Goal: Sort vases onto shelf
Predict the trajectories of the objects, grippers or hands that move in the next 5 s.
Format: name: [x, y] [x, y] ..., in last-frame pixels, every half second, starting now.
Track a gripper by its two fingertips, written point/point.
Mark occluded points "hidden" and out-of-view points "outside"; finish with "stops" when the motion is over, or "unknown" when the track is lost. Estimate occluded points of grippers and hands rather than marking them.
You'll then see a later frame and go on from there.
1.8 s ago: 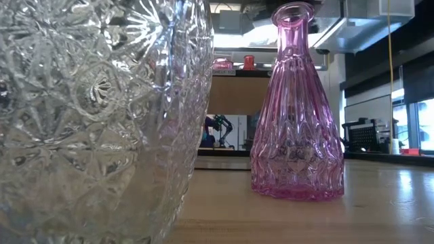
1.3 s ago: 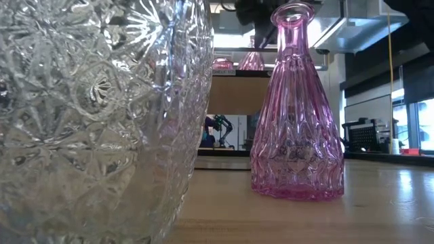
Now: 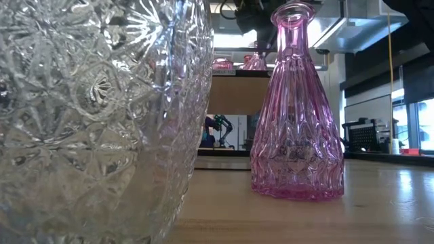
tall smooth clear vase: hidden hidden hidden hidden hidden hidden hidden [412, 79] [334, 59] [271, 43] [262, 40]
right gripper: [255, 49]/[267, 52] outside outside outside outside outside outside outside outside [274, 17]/[295, 23] [265, 11]/[283, 18]

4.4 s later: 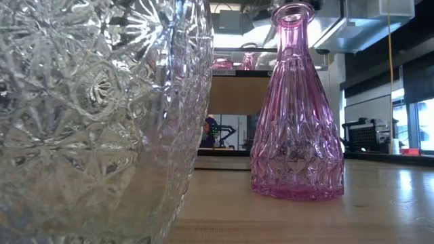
tall smooth clear vase: [273, 43] [264, 41] [257, 40] [256, 41] [258, 41] [258, 41] [247, 41] [240, 42] [233, 42] stops
right gripper: [276, 18]/[297, 24] [267, 12]/[285, 19] [258, 10]/[274, 17] [261, 16]/[277, 21] [272, 25]/[290, 28] [277, 38]/[293, 41] [261, 52]/[272, 55] [252, 52]/[262, 58] [243, 46]/[252, 52] [251, 18]/[269, 25] outside

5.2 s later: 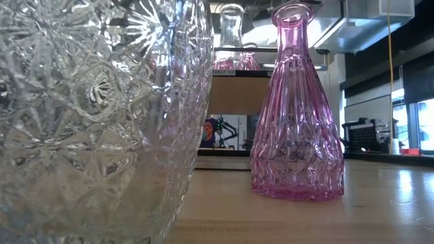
conical ribbed clear vase: hidden hidden hidden hidden hidden hidden hidden hidden hidden [311, 38] [282, 42]
right gripper: outside outside outside outside outside outside outside outside outside [307, 15]/[325, 18] [276, 19]/[294, 22]

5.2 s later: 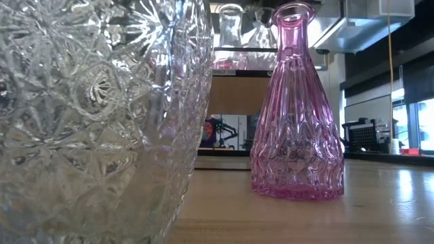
tall smooth clear vase: [230, 42] [228, 42] [225, 42] stops
conical ribbed clear vase: [263, 45] [261, 47] [258, 48] [256, 50] stops
right gripper: [255, 22]/[273, 24] [253, 25]/[269, 29] [251, 26]/[266, 31] [248, 32]/[264, 37] [247, 29]/[266, 35] [247, 17]/[269, 24] outside outside outside outside [344, 24]/[353, 30]

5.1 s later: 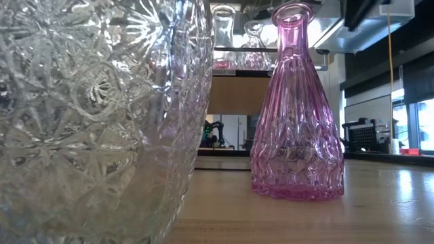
clear patterned cut-glass vase: [95, 108] [95, 108] [95, 108] [95, 108] [117, 108] [144, 106] [171, 105] [134, 63] [119, 27] [147, 27] [175, 36]
left gripper: outside outside outside outside outside outside outside outside outside [147, 9]/[170, 7] [161, 15]/[183, 14]
right gripper: [344, 24]/[353, 30] [357, 18]/[364, 29] outside outside outside outside outside outside outside outside outside

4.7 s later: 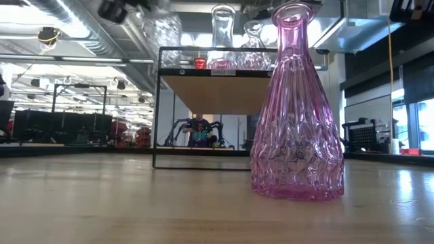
clear patterned cut-glass vase: [163, 34] [184, 38] [188, 43] [178, 43] [179, 42] [180, 39] [181, 41] [181, 42] [180, 42] [180, 42] [184, 43]
left gripper: [147, 9]/[170, 7] [170, 19]/[191, 18] [170, 26]/[191, 23] [164, 25]/[185, 24] [167, 22]/[189, 21] [167, 19]/[190, 18] [175, 19]/[196, 21] [178, 18]/[199, 23] [174, 19]/[195, 22] [172, 21]/[193, 22] [178, 21]/[199, 24]

